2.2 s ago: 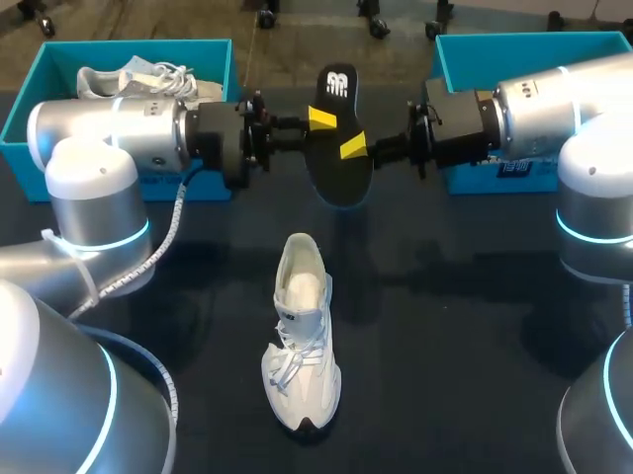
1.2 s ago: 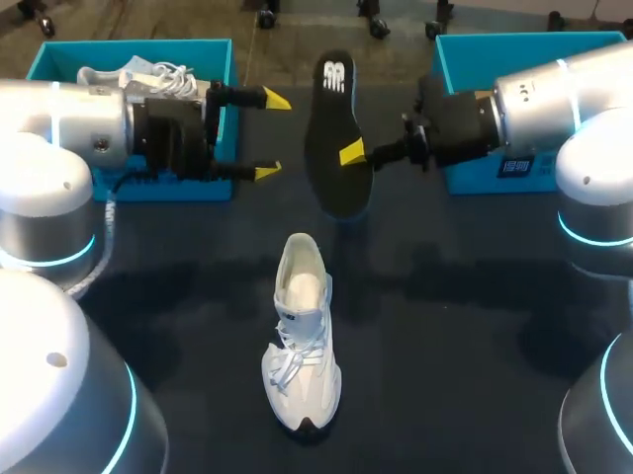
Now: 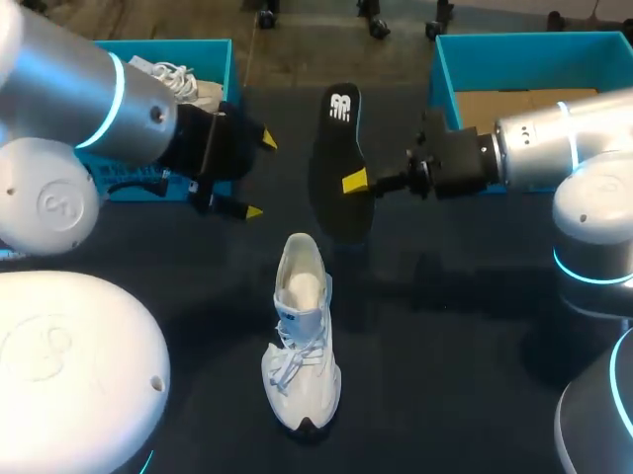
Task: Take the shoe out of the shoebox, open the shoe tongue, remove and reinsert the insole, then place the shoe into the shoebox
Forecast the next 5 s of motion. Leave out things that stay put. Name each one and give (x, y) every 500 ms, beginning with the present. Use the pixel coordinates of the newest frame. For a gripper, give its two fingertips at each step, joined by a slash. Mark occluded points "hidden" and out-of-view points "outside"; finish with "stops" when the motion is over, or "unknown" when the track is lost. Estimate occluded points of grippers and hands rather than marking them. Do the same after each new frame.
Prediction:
black insole: (340, 167) (333, 178) (326, 182) (319, 186) (313, 191) (312, 191) (311, 191) (303, 194) (302, 203) (303, 215) (307, 210)
robot's left gripper: (270, 151)/(258, 208) (261, 184)/(247, 233) (263, 196)/(248, 244) (262, 214)/(246, 257) (263, 233)/(247, 275) (262, 235)/(244, 276) (265, 246)/(249, 288) (266, 248)/(252, 290) (270, 250)/(256, 292) stops
robot's right gripper: (344, 189)/(345, 190) (335, 200)/(336, 200) (332, 201)/(332, 202) (319, 216)/(319, 216) (314, 215)/(314, 215) (309, 224)/(310, 224) (311, 220)/(311, 220) (299, 222)/(300, 223) (299, 231)/(299, 231) (299, 239)/(299, 240) (300, 238)/(300, 238)

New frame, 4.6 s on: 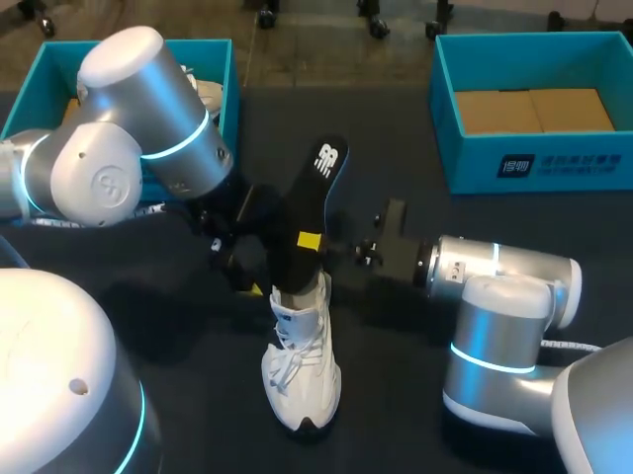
black insole: (304, 217) (308, 208) (315, 211) (312, 209) (310, 209) (305, 223) (303, 235) (303, 246) (302, 253) (299, 251) (298, 248)
robot's right gripper: (299, 241)/(299, 241) (302, 235)/(303, 235) (313, 239)/(313, 239) (314, 238)/(314, 238) (309, 237)/(309, 237) (303, 251)/(303, 251) (300, 266)/(300, 266) (300, 275)/(301, 275) (301, 284)/(302, 284) (294, 276)/(296, 275) (292, 265)/(293, 263)

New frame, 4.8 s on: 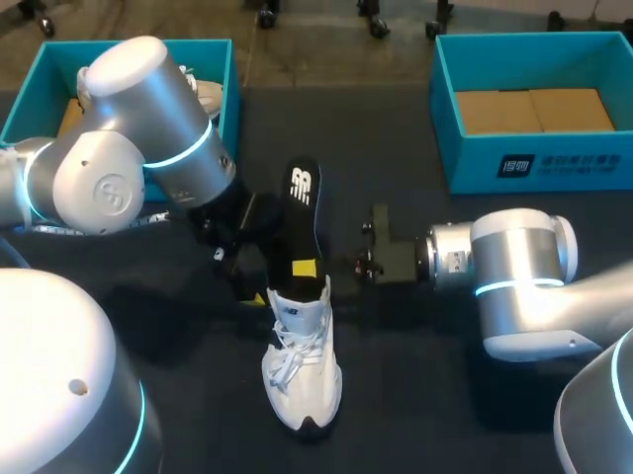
black insole: (298, 249) (300, 248) (299, 256) (298, 272) (298, 273) (300, 274) (299, 294) (300, 297) (302, 296) (301, 309) (300, 317)
robot's right gripper: (292, 270)/(294, 268) (291, 250)/(292, 249) (292, 263)/(292, 263) (290, 285)/(291, 285) (284, 277)/(288, 274) (288, 258)/(289, 258) (287, 283)/(288, 283) (279, 282)/(285, 281) (287, 258)/(289, 257) (288, 272)/(289, 272) (283, 285)/(284, 286)

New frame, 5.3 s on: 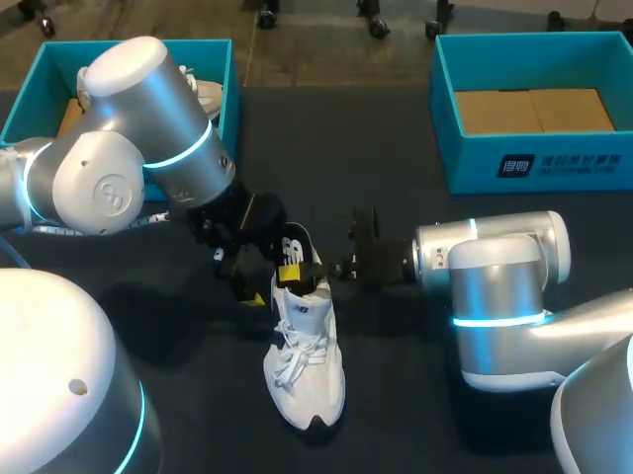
black insole: (301, 317) (301, 323) (302, 332) stops
robot's left gripper: (272, 262)/(260, 303) (272, 262)/(260, 303) (272, 262)/(260, 303) (272, 262)/(260, 303) (272, 262)/(260, 303) (272, 262)/(260, 303) (272, 262)/(260, 303) (270, 259)/(259, 300) (258, 249)/(241, 287) (236, 231)/(219, 269) (218, 215)/(196, 251)
robot's right gripper: (280, 276)/(286, 275) (286, 263)/(286, 263) (286, 286)/(287, 286) (276, 278)/(285, 279) (285, 262)/(286, 262) (287, 281)/(288, 281) (277, 271)/(291, 275) (280, 260)/(301, 264) (281, 261)/(303, 264) (300, 250)/(323, 254) (337, 219)/(367, 233)

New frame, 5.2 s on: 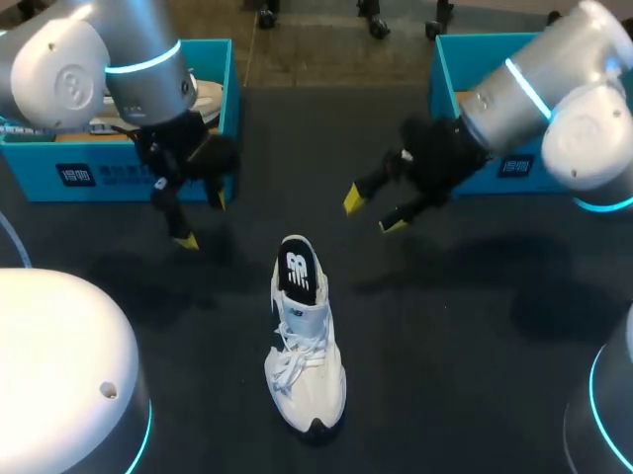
robot's left gripper: (216, 211)/(193, 245) (203, 183)/(176, 215) (201, 180)/(172, 211) (188, 157)/(146, 183) (160, 131)/(113, 155) (161, 131)/(114, 154) (161, 131)/(114, 154) (159, 123)/(112, 147) stops
robot's right gripper: (348, 211)/(381, 227) (359, 201)/(376, 208) (368, 204)/(368, 204) (330, 218)/(330, 218) (283, 226)/(283, 226) (281, 231)/(281, 231) (275, 261)/(275, 261) (277, 264)/(277, 264) (279, 266)/(279, 266) (282, 267)/(282, 267) (291, 265)/(291, 265)

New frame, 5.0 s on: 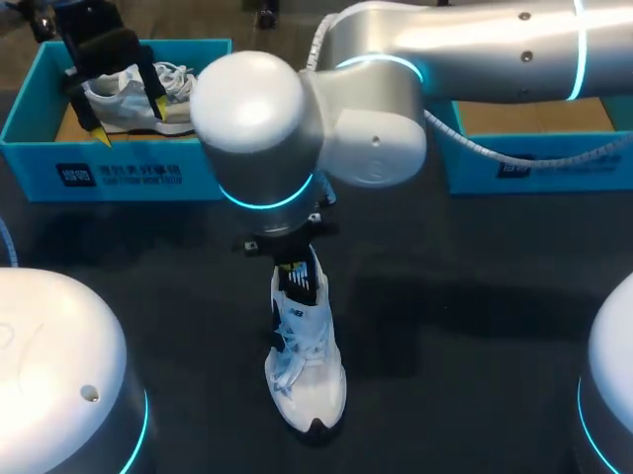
black insole: (306, 331) (306, 331) (306, 330) (306, 332) (306, 336) (306, 336) (306, 336) (302, 335) (296, 335) (292, 335) (291, 338)
white sneaker: (305, 340) (305, 340) (305, 339) (305, 338) (305, 339) (305, 339) (305, 340) (301, 338) (295, 336) (291, 334) (290, 336)
robot's right gripper: (291, 265)/(291, 265) (296, 251)/(296, 251) (301, 251)/(301, 251) (302, 269)/(302, 269) (299, 292)/(299, 292) (296, 304)/(296, 304) (299, 263)/(299, 263) (298, 255)/(298, 255) (306, 266)/(306, 266) (295, 288)/(295, 288) (293, 290)/(293, 290)

